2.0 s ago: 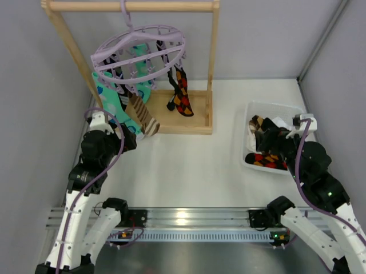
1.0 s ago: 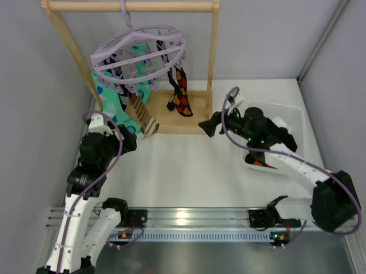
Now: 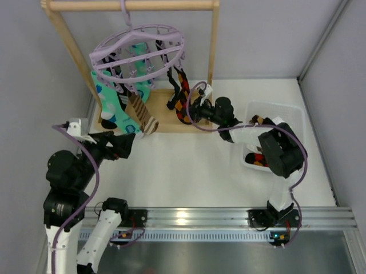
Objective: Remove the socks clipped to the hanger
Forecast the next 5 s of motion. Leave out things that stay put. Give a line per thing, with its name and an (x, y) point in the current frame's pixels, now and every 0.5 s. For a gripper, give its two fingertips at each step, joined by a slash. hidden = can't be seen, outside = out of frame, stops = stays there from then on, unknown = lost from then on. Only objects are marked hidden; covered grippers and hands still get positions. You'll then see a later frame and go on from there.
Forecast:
red and orange argyle sock: (182, 98) (177, 111) (158, 126) (154, 124) (157, 131) (163, 148) (197, 138) (257, 129) (269, 131) (274, 131) (274, 131)
brown striped sock: (142, 115) (142, 115) (118, 116) (100, 100) (103, 99) (102, 98) (106, 104) (116, 110) stops
mint green patterned sock: (113, 106) (116, 108) (116, 97) (117, 97) (116, 95) (116, 94) (117, 94) stops
second mint green patterned sock: (141, 73) (144, 73) (154, 70) (161, 71) (161, 71) (161, 73) (159, 74) (157, 77) stops
black sock with blue marks: (116, 90) (118, 89) (125, 77) (133, 74) (132, 74) (132, 74) (133, 76) (135, 79) stops
second black sock with blue marks: (170, 77) (171, 78) (179, 86) (181, 87) stops
robot's left gripper: (114, 131)/(134, 132) (126, 97)/(143, 96) (129, 94)/(149, 93) (134, 93)/(159, 92) (136, 89)/(156, 87) (141, 83)/(145, 83) (132, 93)/(152, 91) (128, 121)/(152, 122) (103, 132)/(127, 129) (113, 133)/(137, 133) (97, 131)/(117, 122)
robot's right gripper: (181, 111)/(181, 111) (171, 124)/(171, 124) (158, 146)/(159, 146) (155, 145)/(156, 145) (156, 145)/(156, 145) (157, 149)/(157, 149) (187, 139)/(187, 139) (260, 117)/(260, 117) (241, 122)/(261, 124) (199, 138)/(212, 132) (202, 138)/(215, 128)

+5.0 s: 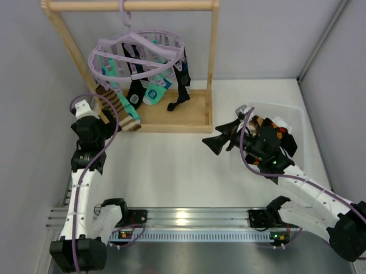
purple round clip hanger: (137, 55) (137, 55) (137, 55) (146, 51) (139, 53) (145, 50) stops
brown striped sock: (117, 110) (118, 109) (125, 105) (156, 110) (170, 111) (175, 111) (175, 112) (180, 117) hidden hidden hidden
mint green patterned sock: (120, 93) (120, 93) (117, 93) (118, 101) (117, 112) (121, 116) (121, 112) stops
second mint green patterned sock: (157, 77) (157, 77) (156, 76) (152, 70) (138, 80) stops
black sock with blue marks: (135, 80) (135, 80) (134, 80) (131, 82) (123, 91) stops
second black sock with blue marks: (182, 84) (182, 84) (181, 81) (171, 73) (155, 75) (157, 73) stops
robot's left gripper: (96, 130)/(115, 120) (113, 118)/(122, 115) (137, 112)/(137, 112) (170, 128)/(170, 128) (176, 127)/(176, 127) (181, 125)/(181, 125) (183, 125)/(183, 125) (188, 124)/(188, 124) (188, 123)/(188, 123) (189, 125)/(189, 125) (191, 137)/(191, 137)
robot's right gripper: (203, 139)/(215, 128) (207, 144)/(218, 129) (208, 141)/(220, 128) (213, 112)/(227, 106) (179, 84)/(196, 76) (158, 92)/(172, 82) (153, 87)/(166, 78) (157, 81)/(169, 73) (154, 85)/(166, 76) (158, 81)/(162, 78) (162, 95)/(176, 84)

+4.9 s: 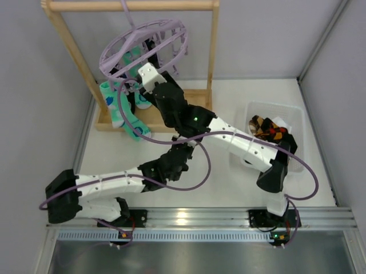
brown striped sock: hidden (210, 145) (251, 138) (270, 123) (267, 126) (267, 124) (268, 124) (268, 124) (268, 124) hidden hidden
mint green patterned sock: (122, 113) (119, 112) (118, 109) (116, 108) (116, 107) (115, 108) (114, 107) (117, 107) (132, 106) (162, 108) (181, 110)
second mint green patterned sock: (138, 79) (140, 79) (143, 77) (147, 77) (147, 77) (146, 77) (145, 77) (145, 76) (146, 75) (136, 80) (117, 96)
black sock with blue marks: (125, 92) (124, 90) (125, 88) (125, 86) (125, 86) (125, 86) (124, 86) (123, 86) (123, 88) (125, 93) (137, 104)
second black sock with blue marks: (158, 73) (160, 76) (163, 75) (166, 75) (166, 75) (166, 75) (165, 75) (165, 75) (166, 73) (142, 74) (123, 91)
robot's left gripper: (189, 135)/(189, 135) (203, 146)/(203, 146) (250, 135)/(250, 135) (268, 124)/(275, 130) (251, 119)/(266, 133) (156, 129)/(177, 129) (124, 127)/(140, 118) (120, 120)/(128, 115) (140, 120)/(140, 120) (184, 126)/(184, 126) (195, 129)/(195, 129)
robot's right gripper: (157, 90)/(168, 82) (193, 102)/(216, 90) (266, 122)/(290, 119) (273, 128)/(296, 127) (270, 128)/(293, 126) (246, 131)/(271, 128) (224, 135)/(247, 128) (218, 137)/(240, 128) (217, 138)/(238, 128) (230, 125)/(253, 117) (186, 107)/(208, 94)

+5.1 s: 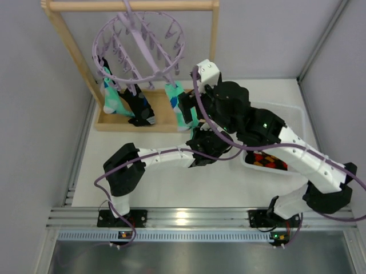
mint green patterned sock: (183, 110) (186, 113) (186, 113) (186, 113) (189, 118) (198, 129) (212, 144) (227, 145) (265, 136) (273, 148) (273, 151)
robot's left gripper: (195, 129)/(195, 129) (198, 127)/(198, 127) (201, 125)/(201, 125) (201, 125)/(201, 125) (203, 126)/(203, 126) (202, 137)/(202, 137) (204, 139)/(204, 139) (233, 132)/(233, 132) (269, 119)/(269, 119) (272, 138)/(273, 140) (271, 123)/(284, 138)
robot's right gripper: (179, 104)/(200, 91) (164, 91)/(182, 78) (164, 89)/(179, 76) (168, 75)/(181, 66) (169, 74)/(174, 71) (168, 78)/(177, 72) (185, 82)/(208, 71) (253, 102)/(280, 99) (290, 114)/(318, 117) (285, 122)/(311, 124) (282, 123)/(307, 124)

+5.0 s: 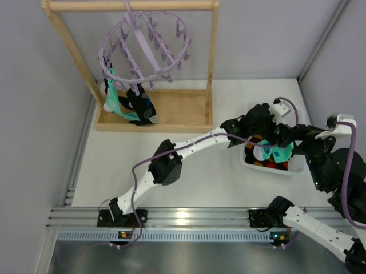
second mint green patterned sock: (115, 100) (115, 100) (115, 100) (115, 100) (115, 100) (115, 100) (119, 103) (132, 109) (136, 110) stops
black sock with blue marks: (142, 105) (142, 105) (142, 105) (142, 105) (142, 105) (141, 104) (161, 104) (180, 106) (183, 106) (183, 108) (185, 118)
robot's left gripper: (271, 123)/(284, 138) (231, 118)/(250, 129) (165, 127)/(187, 130) (130, 139)/(149, 135) (136, 118)/(154, 120) (149, 113)/(149, 113) (175, 115)/(175, 115) (191, 122)/(191, 122) (194, 121)/(194, 121) (196, 121)/(196, 121) (198, 126)/(198, 126)
robot's right gripper: (282, 123)/(307, 124) (280, 123)/(305, 122) (251, 119)/(275, 115) (213, 133)/(231, 123) (213, 136)/(231, 123) (212, 137)/(228, 124) (215, 130)/(233, 120) (205, 86)/(226, 77) (162, 85)/(179, 73) (162, 88)/(174, 78) (166, 80)/(170, 78)

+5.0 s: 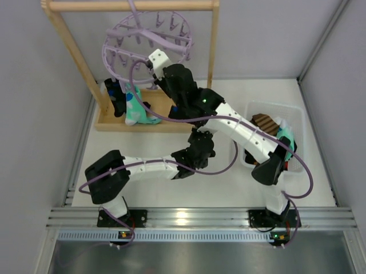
mint green patterned sock: (277, 146) (277, 146) (273, 150) (274, 151) (274, 153) (275, 154) (275, 154) (276, 154) (280, 151) stops
black sock with blue marks: (184, 117) (193, 145) (211, 144) (253, 124) (265, 134) stops
robot's left gripper: (198, 124)/(198, 124) (199, 136)/(199, 137) (222, 128)/(222, 128) (272, 110)/(273, 111) (276, 147)/(276, 147) (270, 142)/(282, 154) (251, 126)/(268, 138) (159, 128)/(181, 127) (112, 132)/(135, 126) (94, 139)/(119, 131) (92, 144)/(115, 135)
robot's right gripper: (166, 80)/(170, 77) (168, 96)/(182, 84) (252, 108)/(275, 103) (284, 123)/(308, 124) (279, 129)/(302, 130) (278, 130)/(301, 130) (279, 130)/(301, 130) (245, 132)/(265, 129) (185, 135)/(199, 127) (144, 126)/(154, 114) (136, 128)/(137, 126)

